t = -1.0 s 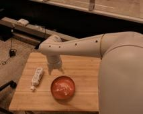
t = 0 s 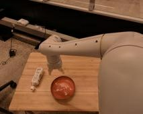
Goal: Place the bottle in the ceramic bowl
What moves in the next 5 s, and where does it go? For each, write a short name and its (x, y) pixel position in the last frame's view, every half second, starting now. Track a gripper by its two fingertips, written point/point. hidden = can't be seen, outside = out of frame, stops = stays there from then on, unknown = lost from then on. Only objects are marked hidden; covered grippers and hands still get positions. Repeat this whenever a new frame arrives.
robot's right gripper: (50, 75)/(64, 74) (50, 75)/(64, 74) (50, 75)/(64, 74) (48, 75)/(62, 73) (36, 72)/(50, 70) (23, 71)/(36, 68) (23, 72)/(36, 69) (29, 70)/(42, 68) (29, 74)/(41, 72) (30, 75)/(42, 72) (31, 76)/(43, 73)

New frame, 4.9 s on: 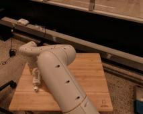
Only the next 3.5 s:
clear plastic bottle with white label and cap: (36, 79) (36, 79) (40, 77) (49, 77) (55, 78) (58, 78) (61, 78) (61, 81)
robot's right gripper: (31, 76)/(43, 73) (34, 76)/(40, 75) (39, 73)/(40, 73) (49, 72)/(50, 72) (56, 74)/(57, 74) (56, 73)/(62, 74) (55, 71)/(69, 72) (55, 72)/(69, 73)

